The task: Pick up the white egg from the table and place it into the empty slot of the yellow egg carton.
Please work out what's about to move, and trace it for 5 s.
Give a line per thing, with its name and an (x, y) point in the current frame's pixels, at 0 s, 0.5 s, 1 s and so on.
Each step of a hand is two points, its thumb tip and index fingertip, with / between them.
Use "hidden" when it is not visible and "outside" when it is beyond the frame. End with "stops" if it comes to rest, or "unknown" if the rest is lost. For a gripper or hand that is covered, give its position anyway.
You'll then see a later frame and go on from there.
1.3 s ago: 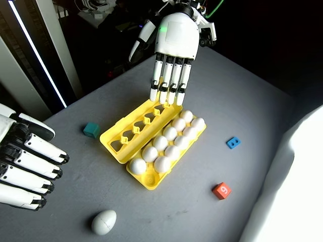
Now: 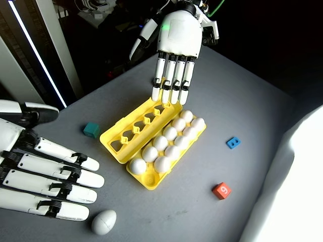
white egg: (104, 222) hidden hidden hidden hidden hidden (105, 221) hidden hidden hidden (159, 165)
left robot hand: (58, 113)/(98, 166) (63, 141)/(105, 186) (68, 169)/(111, 206) (75, 188)/(116, 219) (84, 196)/(120, 224) (94, 203)/(123, 229) (101, 208)/(126, 231) (106, 209)/(129, 229) (117, 199)/(140, 217) (139, 173)/(161, 192) (151, 158)/(171, 176)

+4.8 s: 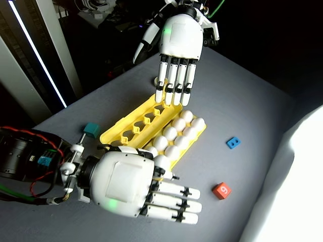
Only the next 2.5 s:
white egg: (160, 165) (157, 165) (154, 167) (150, 177) stops
left robot hand: (152, 158)/(173, 176) (150, 157)/(169, 176) (150, 154)/(175, 175) (149, 151)/(179, 175) (115, 150)/(148, 180) (95, 149)/(130, 183)

